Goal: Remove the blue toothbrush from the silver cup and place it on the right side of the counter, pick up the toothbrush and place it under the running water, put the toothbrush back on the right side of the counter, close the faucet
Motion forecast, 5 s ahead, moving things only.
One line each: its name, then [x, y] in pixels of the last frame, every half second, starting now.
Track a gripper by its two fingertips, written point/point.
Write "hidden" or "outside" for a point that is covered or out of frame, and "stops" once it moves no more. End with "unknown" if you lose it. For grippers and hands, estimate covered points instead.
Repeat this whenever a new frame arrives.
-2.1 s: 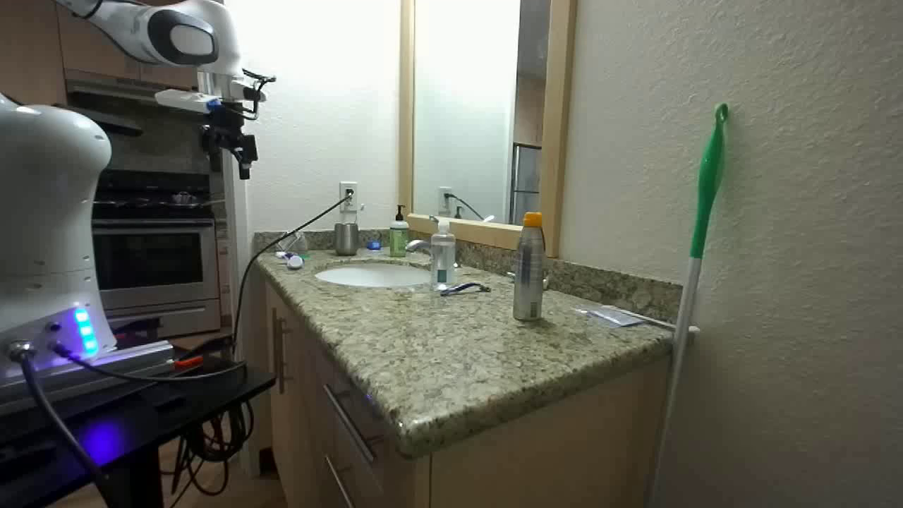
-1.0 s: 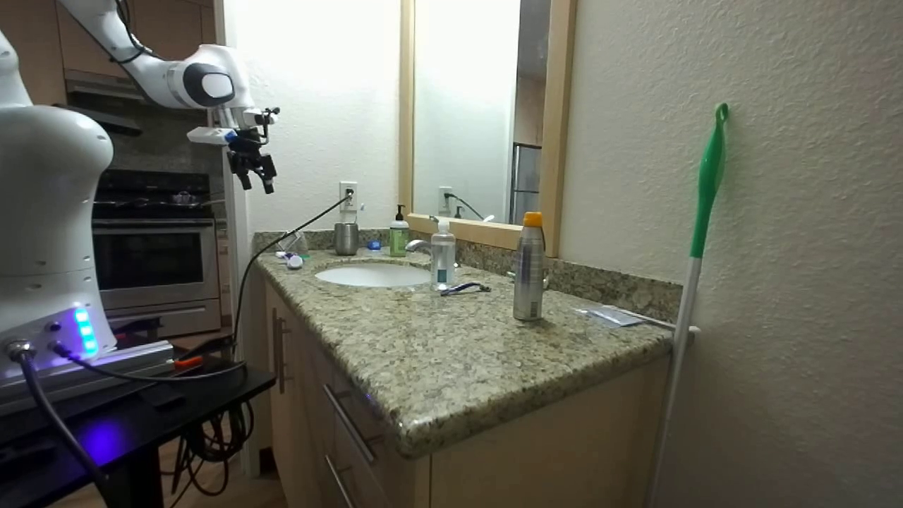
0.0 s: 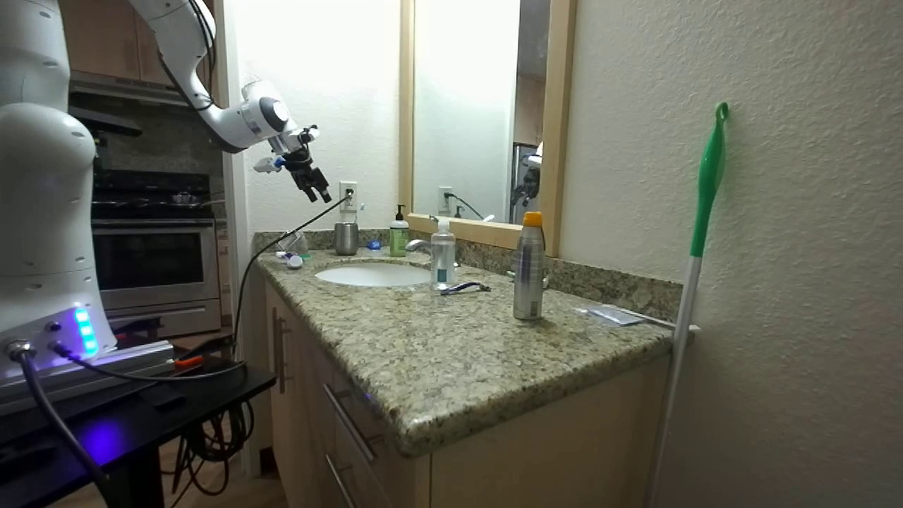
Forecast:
blue toothbrush: [350, 227] [350, 227] [350, 227] [350, 227] [350, 227] [350, 227] [351, 225] [353, 215] [365, 186] [350, 176] [328, 191]
gripper: [328, 201]/[314, 200] [341, 207]/[332, 204] [341, 212]/[333, 209] [351, 222]/[343, 219] [360, 219]/[353, 215] [361, 220]/[357, 218] [360, 217]/[359, 217] [361, 205]/[361, 205] [378, 172]/[378, 172] [369, 164]/[369, 164] [345, 189]/[346, 188]

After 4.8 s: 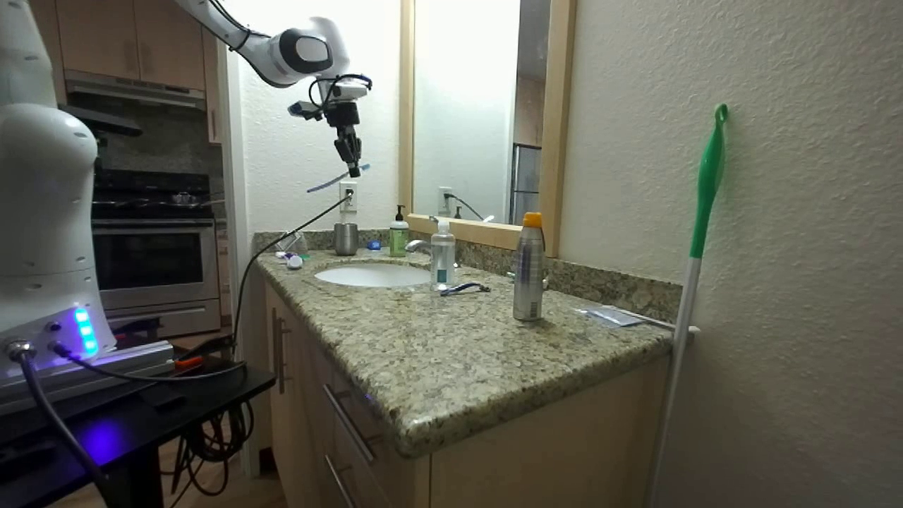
blue toothbrush: [337, 179] [313, 208] [311, 220] [358, 241] [387, 289] [393, 303] stops
gripper: [356, 176]/[357, 176] [326, 212]/[328, 211] [319, 230]/[321, 229] [362, 244]/[365, 243] [385, 304]/[388, 304] [385, 309]/[402, 311] [383, 279]/[422, 281] [371, 257]/[413, 258] [375, 276]/[413, 275] [373, 283]/[411, 283] [371, 288]/[410, 288]

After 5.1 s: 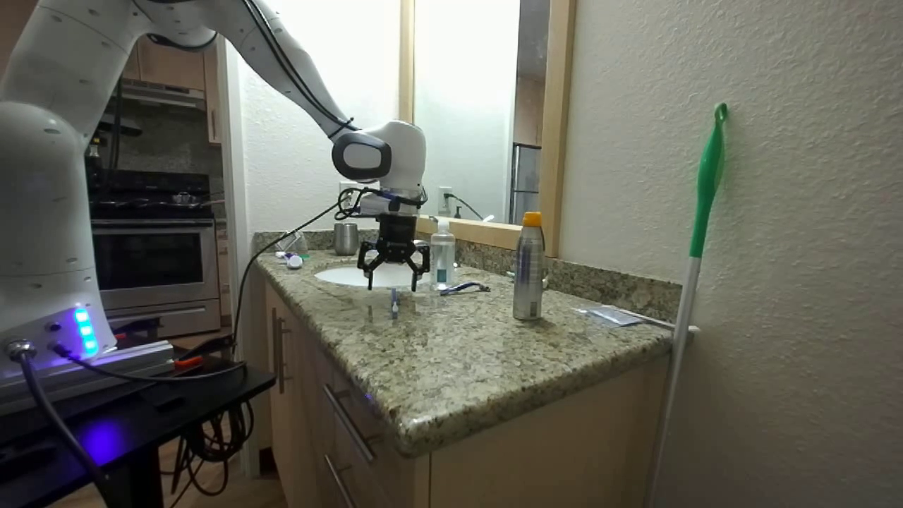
blue toothbrush: [394, 301] [394, 301] [394, 301] [395, 301] [400, 295] [393, 252] [344, 216] [331, 200] [333, 205] [345, 236] [370, 248]
gripper: [371, 290]/[410, 291] [368, 294]/[408, 295] [375, 295]/[407, 296] [390, 296]/[400, 296] [393, 294]/[398, 294] [375, 248]/[379, 248] [318, 209]/[322, 209] [310, 193]/[312, 192] [312, 195]/[314, 194] [322, 228]/[324, 228] [349, 244]/[350, 243]

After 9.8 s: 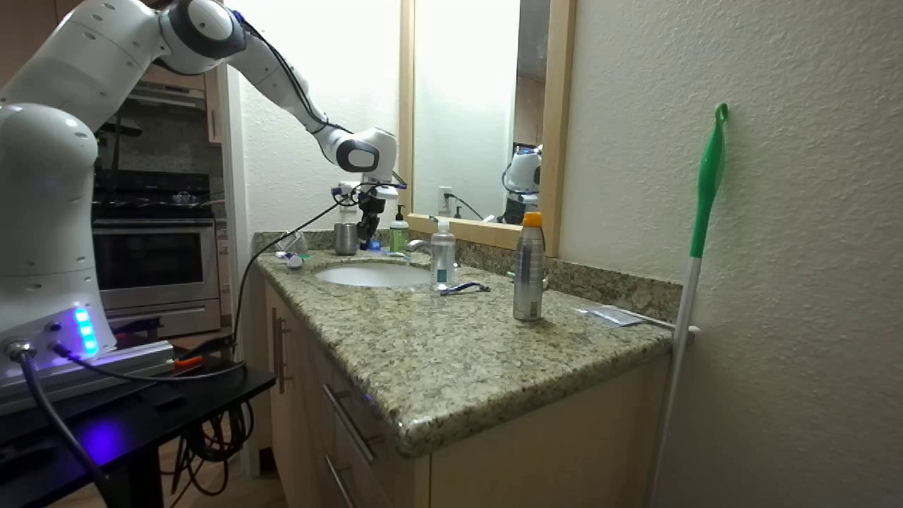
blue toothbrush: [382, 251] [385, 260] [386, 267] [380, 266] [362, 248] [367, 270] [376, 296] [384, 303] [387, 303] stops
gripper: [363, 250]/[365, 249] [363, 250]/[365, 249] [362, 273]/[364, 272] [361, 260]/[363, 259] [335, 243]/[338, 243] [340, 259]/[345, 258] [355, 295]/[360, 295] [369, 300]/[375, 300] [369, 300]/[375, 300] [363, 299]/[381, 299] [363, 275]/[396, 271]

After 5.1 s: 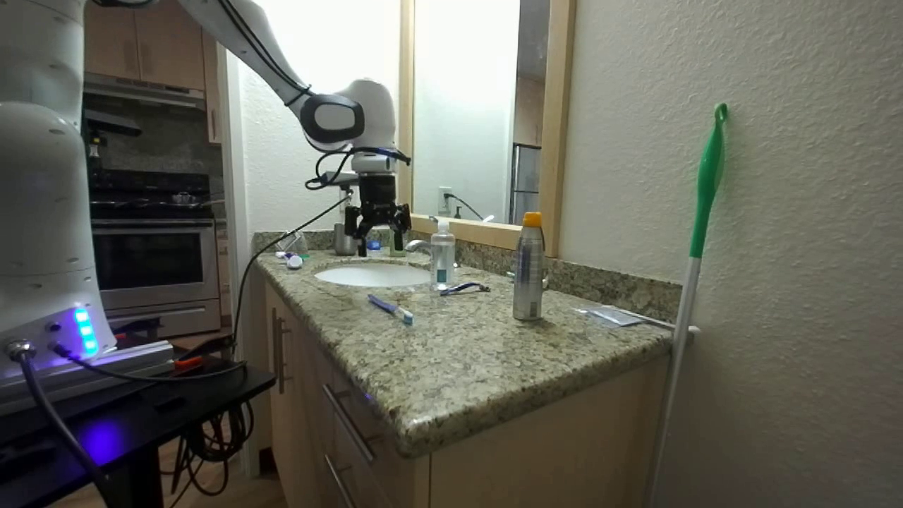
gripper: [364, 257]/[397, 252] [353, 186]/[378, 175] [363, 196]/[377, 184] [411, 191]/[421, 181] [408, 199]/[413, 188] [423, 206]/[420, 202] [429, 214]/[427, 208] [434, 223]/[432, 214] stops

